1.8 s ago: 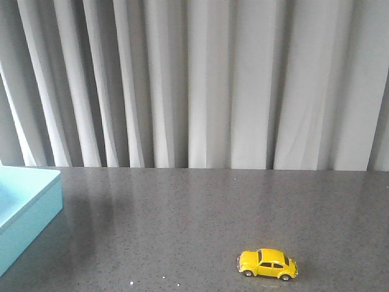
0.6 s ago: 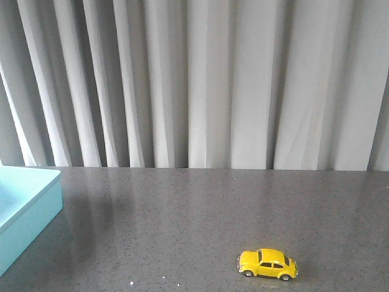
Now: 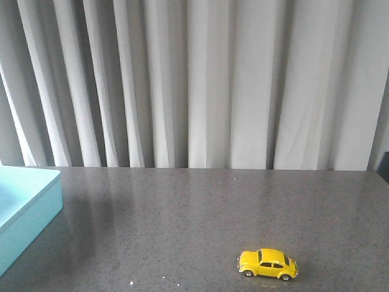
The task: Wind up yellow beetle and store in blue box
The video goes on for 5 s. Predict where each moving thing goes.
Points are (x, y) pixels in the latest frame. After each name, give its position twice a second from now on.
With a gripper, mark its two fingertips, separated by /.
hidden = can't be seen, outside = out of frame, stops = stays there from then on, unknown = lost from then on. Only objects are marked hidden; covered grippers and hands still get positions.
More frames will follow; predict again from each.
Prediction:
yellow toy beetle car: (267, 264) (267, 264) (267, 264) (267, 264) (269, 264) (280, 266) (308, 269) (336, 272) (366, 273) (384, 274) (386, 275)
robot's right gripper: (380, 169)/outside (312, 196)/(344, 197) (283, 239)/(314, 240) (275, 250)/(305, 253) (272, 253)/(302, 256) (285, 257)/(315, 257) (305, 260)/(332, 256) (343, 266)/(372, 263) (378, 266)/outside outside outside

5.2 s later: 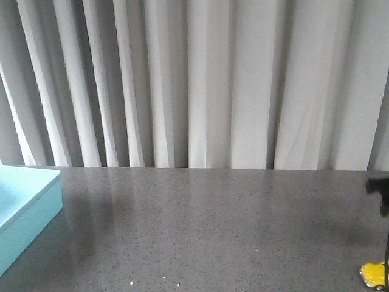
yellow toy beetle car: (385, 275) (251, 270) (45, 265) stops
robot's left gripper: outside outside outside outside outside outside outside outside outside outside/(22, 165) (31, 174)/(42, 196)
robot's right gripper: outside (372, 52)/outside outside outside outside stops

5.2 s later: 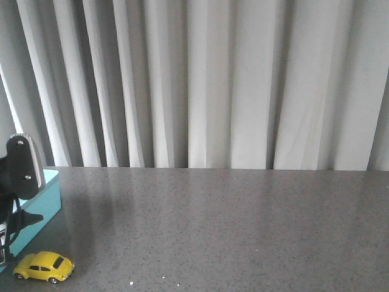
yellow toy beetle car: (44, 267) (44, 267) (44, 267) (44, 267) (48, 262) (59, 250) (64, 226) (69, 183) hidden hidden hidden
robot's left gripper: (38, 198)/(43, 219) (49, 224)/(51, 242) (45, 238)/(47, 258) (47, 251)/(46, 273) (55, 251)/(55, 272) (66, 249)/(66, 269) (79, 229)/(83, 245) (46, 145)/(57, 163) outside outside outside

